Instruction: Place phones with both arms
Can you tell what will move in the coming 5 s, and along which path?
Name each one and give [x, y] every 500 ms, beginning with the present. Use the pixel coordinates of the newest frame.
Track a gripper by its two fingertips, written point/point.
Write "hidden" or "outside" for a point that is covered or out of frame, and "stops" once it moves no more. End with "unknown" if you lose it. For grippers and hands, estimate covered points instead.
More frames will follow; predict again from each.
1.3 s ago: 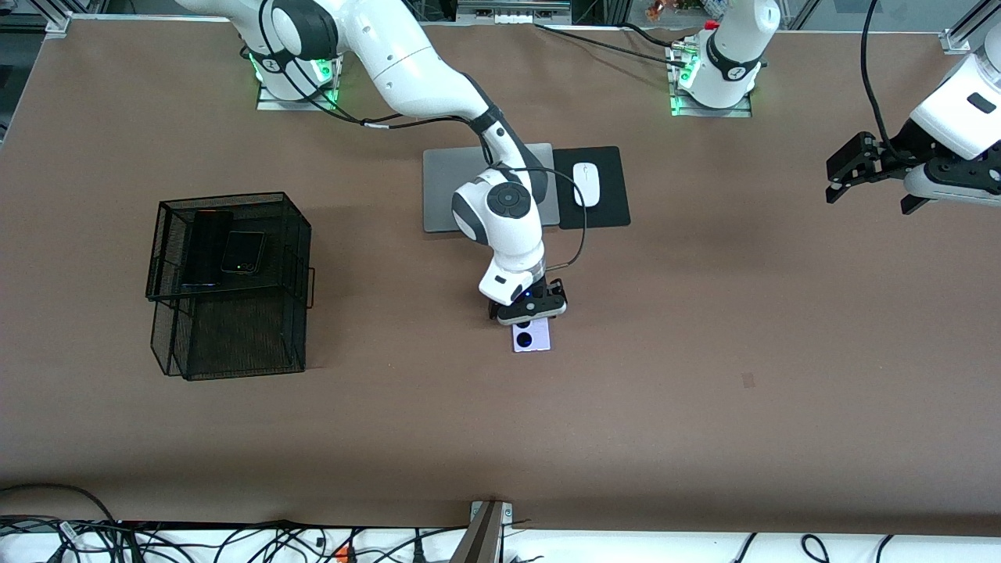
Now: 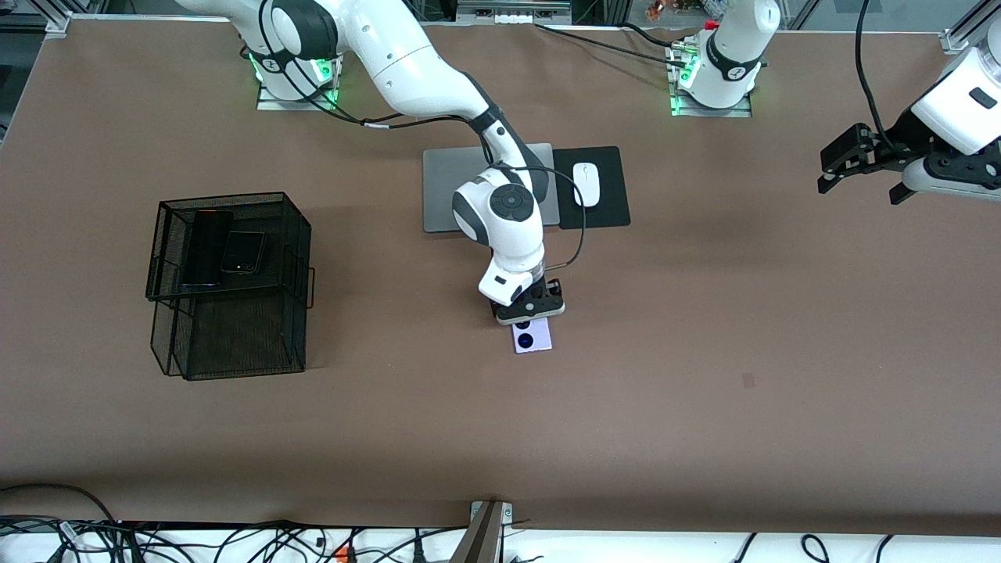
lilac folded phone: [532, 332] [524, 334] [480, 341] [322, 354] [237, 344] [225, 332] [233, 325] stops
robot's left gripper: [822, 188]/[888, 198] [821, 186]/[887, 195] [822, 183]/[888, 192] [822, 183]/[888, 192] [822, 182]/[888, 192] [821, 180]/[887, 190] [817, 181]/[883, 191] [815, 181]/[881, 191] [835, 183]/[904, 190] stops
robot's right gripper: [511, 321]/[545, 315] [504, 325]/[538, 319] [453, 327]/[495, 323] [293, 337]/[338, 333] [206, 325]/[249, 322] [205, 312]/[244, 310] [212, 306]/[249, 306] [207, 310]/[251, 310] [195, 313]/[243, 311] [155, 291]/[208, 289] [141, 281]/[195, 283]

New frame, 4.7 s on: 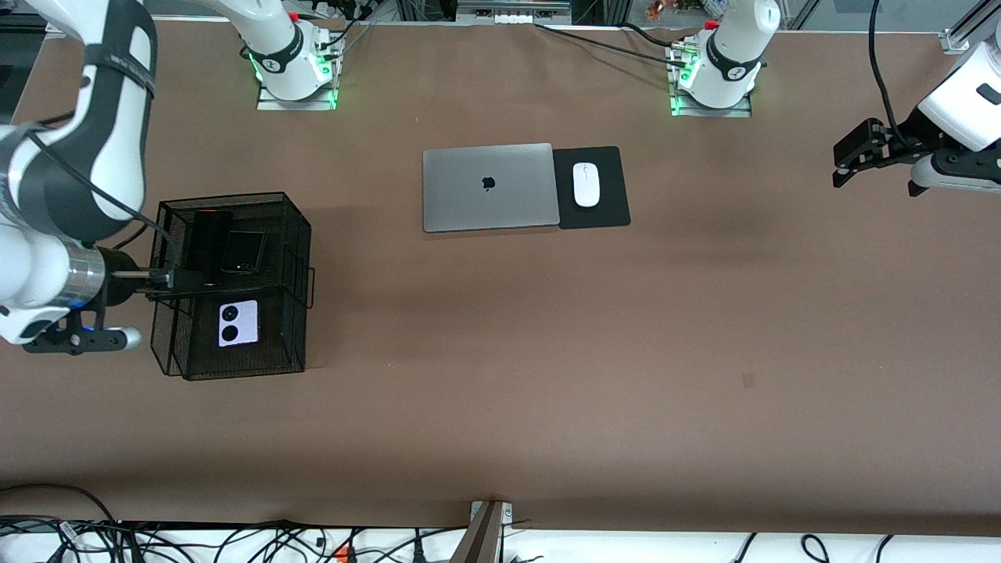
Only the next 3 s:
robot's left gripper: [837, 182]/[906, 190] [827, 184]/[896, 192] [820, 191]/[887, 200] stops
robot's right gripper: [145, 286]/[199, 285] [134, 278]/[190, 279] [92, 265]/[149, 265] [98, 260]/[153, 261] [95, 262]/[151, 264] [88, 262]/[146, 264] [85, 265]/[142, 267]

